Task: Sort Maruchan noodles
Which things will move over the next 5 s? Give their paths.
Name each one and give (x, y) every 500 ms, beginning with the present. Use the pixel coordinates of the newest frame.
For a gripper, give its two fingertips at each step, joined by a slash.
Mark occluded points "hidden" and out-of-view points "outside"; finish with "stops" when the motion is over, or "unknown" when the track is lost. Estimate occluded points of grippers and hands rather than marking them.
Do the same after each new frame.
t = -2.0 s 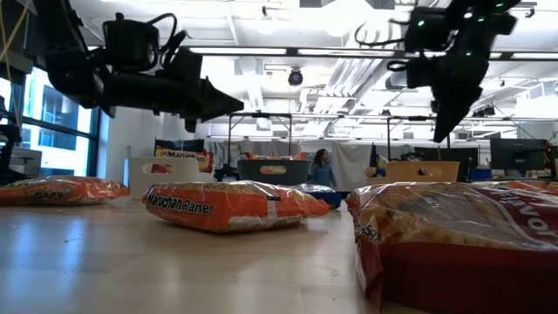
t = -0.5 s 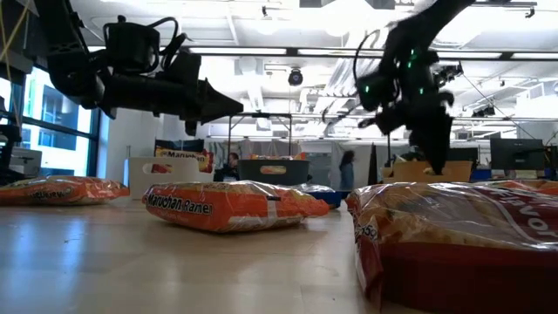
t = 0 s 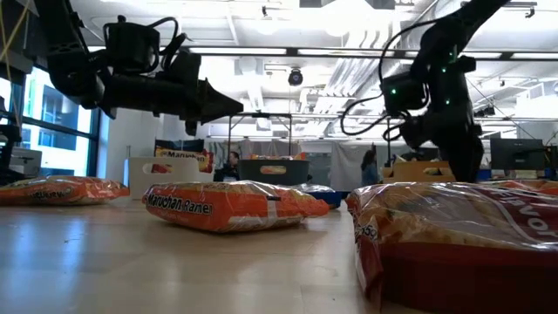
orange chicken ramen packet: (511, 193) (511, 193) (511, 193) (511, 193) (504, 192) (495, 192) (487, 192) (431, 191) (396, 191) (384, 191) (384, 191)
robot's left gripper: (244, 108)/(244, 108) (247, 103)/(247, 103) (249, 99)/(249, 99) (248, 108)/(249, 106) (248, 108)/(248, 108) (249, 108)/(249, 108) (246, 125)/(246, 123) (288, 142)/(289, 133) (336, 173)/(343, 155) (358, 186)/(365, 174) (360, 181)/(361, 180)
robot's right gripper: (463, 185)/(470, 190) (459, 198)/(462, 200) (442, 185)/(442, 186) (487, 154)/(490, 156) (514, 180)/(515, 180) (453, 174)/(453, 174) (494, 163)/(499, 165) (454, 188)/(455, 188) (426, 186)/(426, 186) (411, 181)/(411, 181) (404, 177)/(404, 177)

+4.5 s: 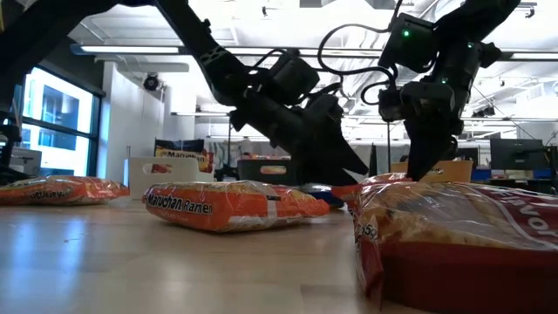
orange chicken ramen packet: (385, 191) (384, 191) (383, 190) (383, 190) (385, 191) (391, 190) (355, 181) (314, 174) stops
robot's left gripper: (358, 186)/(365, 173) (361, 181)/(361, 180) (347, 169)/(347, 168) (350, 190)/(358, 182) (355, 196)/(358, 194) (364, 185)/(364, 185) (323, 154)/(323, 154) (304, 71)/(304, 71) (258, 135)/(259, 131) (251, 162)/(262, 139) (270, 180)/(280, 157)
robot's right gripper: (411, 181)/(411, 181) (404, 178)/(404, 178) (396, 140)/(396, 140) (395, 136)/(395, 136) (395, 136)/(395, 136) (404, 143)/(404, 143) (395, 151)/(395, 151) (367, 101)/(365, 116) (361, 115)/(362, 135) (360, 119)/(361, 135) (360, 121)/(361, 136)

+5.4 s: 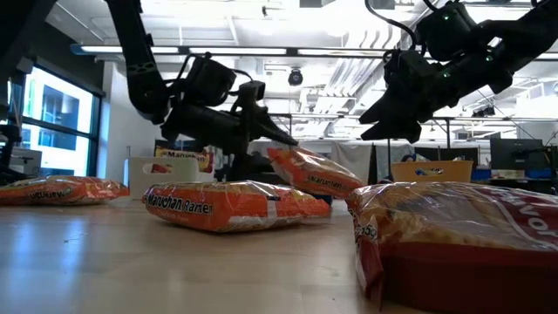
orange chicken ramen packet: (316, 174) (303, 152) (289, 131) (287, 120) (281, 119) (281, 121) (283, 124) (280, 151) (278, 164) (280, 171) (281, 173)
dark gray plastic bin: (274, 178) (274, 178) (274, 178) (274, 178) (274, 178) (274, 178) (275, 178) (278, 178) (280, 178) (283, 178) (285, 178)
robot's left gripper: (290, 168)/(296, 146) (292, 154)/(292, 153) (284, 94)/(284, 94) (285, 81)/(285, 81) (278, 83)/(278, 83) (276, 86)/(276, 84) (247, 92)/(247, 90) (228, 119)/(229, 118) (222, 125)/(224, 124) stops
robot's right gripper: (359, 122)/(361, 137) (359, 123)/(361, 137) (352, 107)/(351, 118) (313, 89)/(308, 96) (288, 97)/(284, 104) (286, 101)/(286, 102) (286, 98)/(286, 98) (279, 144)/(279, 144) (279, 153)/(279, 153) (277, 160)/(277, 159) (286, 160)/(287, 152)

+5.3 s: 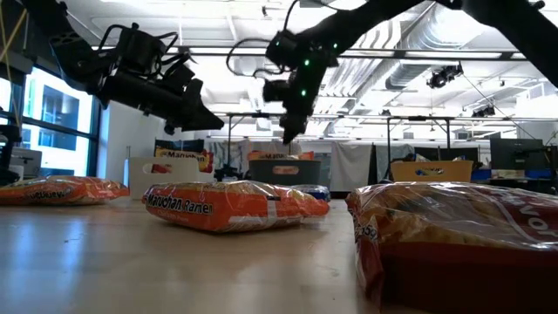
dark red ramen packet: hidden hidden hidden hidden hidden hidden hidden hidden hidden (518, 98) (404, 159)
robot's left gripper: (222, 126)/(224, 125) (222, 126)/(224, 125) (226, 130)/(227, 129) (247, 127)/(247, 127) (272, 138)/(272, 138) (276, 129)/(276, 129) (278, 131)/(278, 131) (280, 133)/(280, 133) (281, 129)/(281, 129) (281, 119)/(281, 119) (277, 115)/(277, 115)
robot's right gripper: (285, 143)/(287, 135) (299, 112)/(299, 112) (335, 109)/(335, 109) (361, 119)/(361, 119) (472, 115)/(472, 115) outside outside outside outside outside (364, 69)/(364, 69)

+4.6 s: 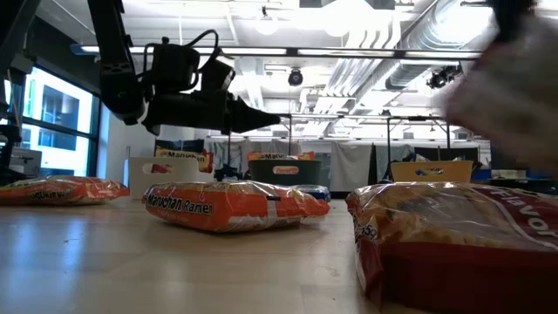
dark red ramen packet: (518, 98) (375, 175) (347, 190) (347, 190) (341, 188) (327, 183) (330, 166) (341, 170) (350, 194) (349, 193) (345, 192)
robot's left gripper: (280, 120)/(280, 120) (276, 116)/(276, 116) (253, 134)/(253, 134) (252, 131)/(252, 131) (251, 131)/(251, 131) (252, 127)/(252, 126) (284, 125)/(277, 112) (305, 119)/(297, 106) (296, 139)/(294, 132) (289, 136)/(288, 131) (291, 130)/(290, 126)
robot's right gripper: (507, 42)/(507, 42) (354, 74)/(354, 74) (385, 148)/(385, 148) (395, 171)/(412, 187) (355, 177)/(378, 203) (337, 171)/(338, 172) (310, 118)/(310, 118) (304, 104)/(304, 104) (375, 164)/(376, 167) (357, 184)/(375, 198) (353, 189)/(363, 198)

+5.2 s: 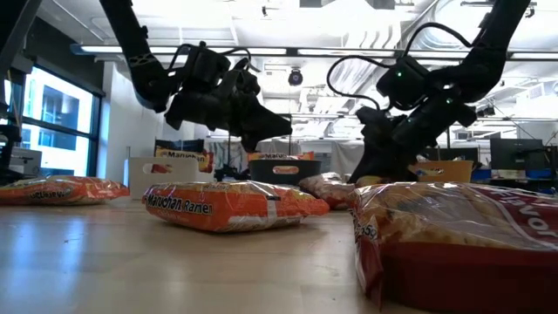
dark red ramen packet: (344, 192) (339, 179) (337, 174) (335, 170) (346, 177) (359, 186) (364, 190) (364, 190) (357, 189) (344, 188) (343, 188)
robot's left gripper: (291, 130)/(290, 126) (292, 134)/(291, 127) (304, 129)/(301, 115) (315, 132)/(311, 123) (329, 132)/(316, 124) (333, 144)/(323, 135) (333, 160)/(333, 160) (329, 177)/(329, 177) (323, 183)/(323, 183) (329, 189)/(329, 189) (326, 159)/(326, 159)
robot's right gripper: (351, 189)/(354, 192) (344, 164)/(344, 164) (340, 143)/(340, 143) (336, 139)/(336, 139) (334, 137)/(334, 137) (356, 150)/(356, 150) (391, 155)/(391, 155) (398, 165)/(406, 175) (369, 184)/(389, 205) (346, 184)/(362, 205) (353, 188)/(353, 188)

